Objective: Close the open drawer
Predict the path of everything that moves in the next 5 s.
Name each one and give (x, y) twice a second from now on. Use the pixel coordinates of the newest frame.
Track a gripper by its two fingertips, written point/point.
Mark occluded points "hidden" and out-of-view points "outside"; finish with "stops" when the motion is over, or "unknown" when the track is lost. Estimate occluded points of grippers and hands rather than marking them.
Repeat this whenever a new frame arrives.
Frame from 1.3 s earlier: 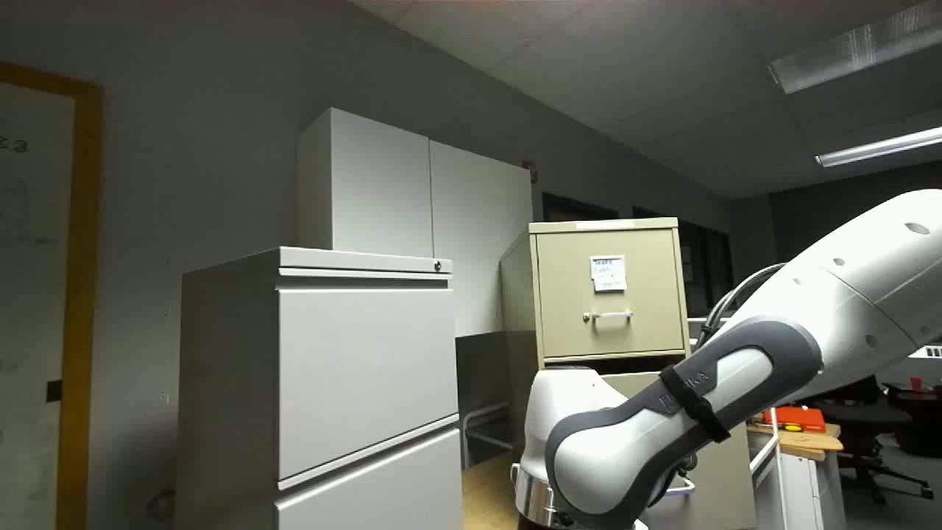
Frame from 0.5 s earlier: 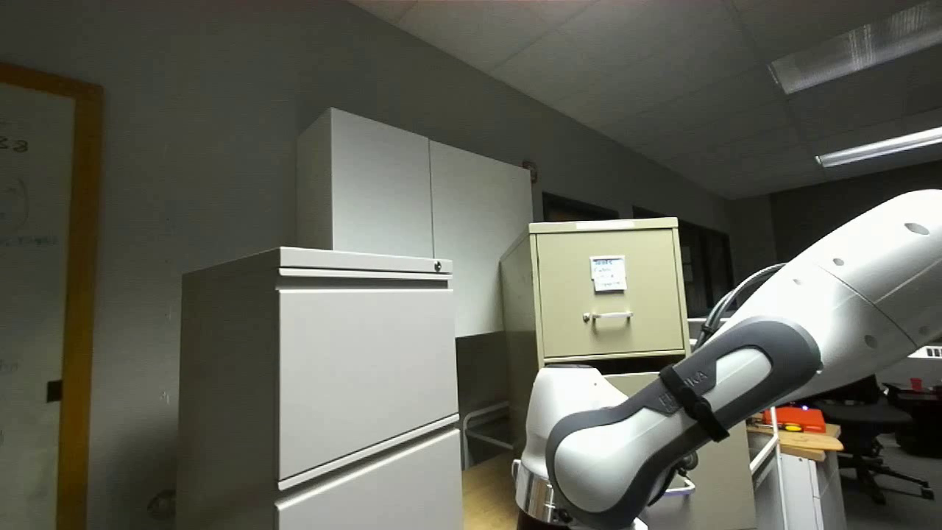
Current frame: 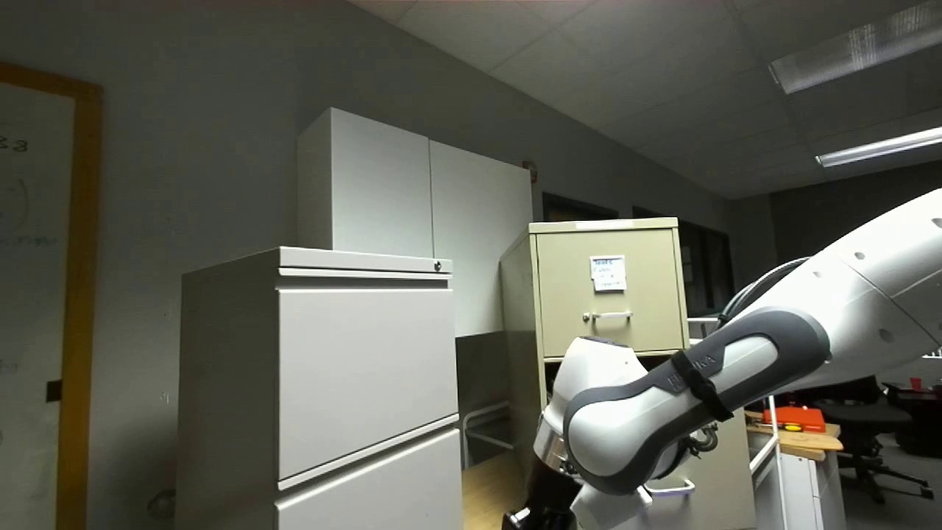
beige filing cabinet drawer with empty label holder: (652, 451) (652, 451) (652, 451) (651, 450) (646, 447) (640, 441) (635, 435) stops
gripper: outside (563, 526)/(561, 526) (596, 497)/(595, 497) (599, 456)/(598, 456) (594, 448)/(593, 448) (587, 443)/(587, 443) (564, 446)/(564, 446) (532, 426)/(532, 426) (533, 433)/(533, 433) (576, 434)/(575, 434) (609, 429)/(609, 428)

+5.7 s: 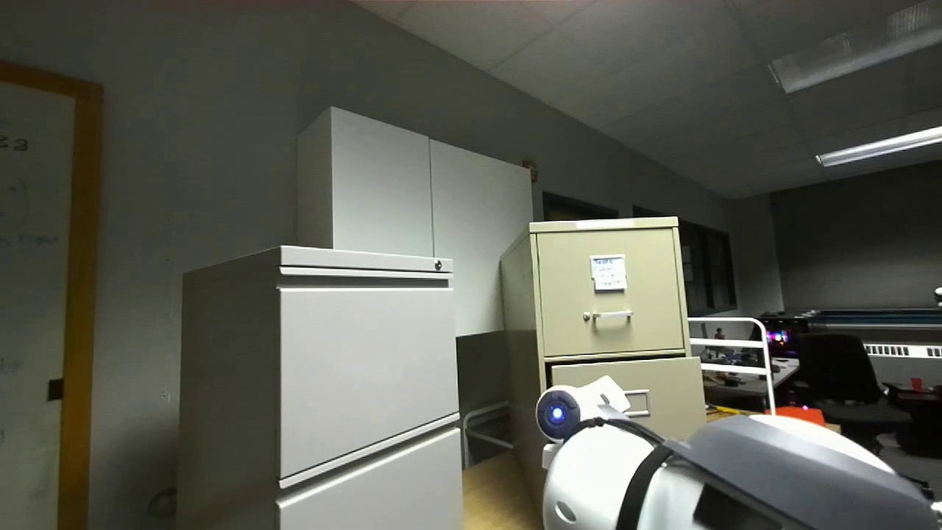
gripper: (599, 422)/(598, 422) (598, 425)/(597, 425) (595, 423)/(595, 423) (560, 413)/(559, 413) (505, 394)/(505, 394) (537, 392)/(537, 392) (545, 412)/(545, 412) (542, 419)/(542, 419) (579, 417)/(579, 417) (572, 409)/(572, 409) (560, 407)/(560, 407)

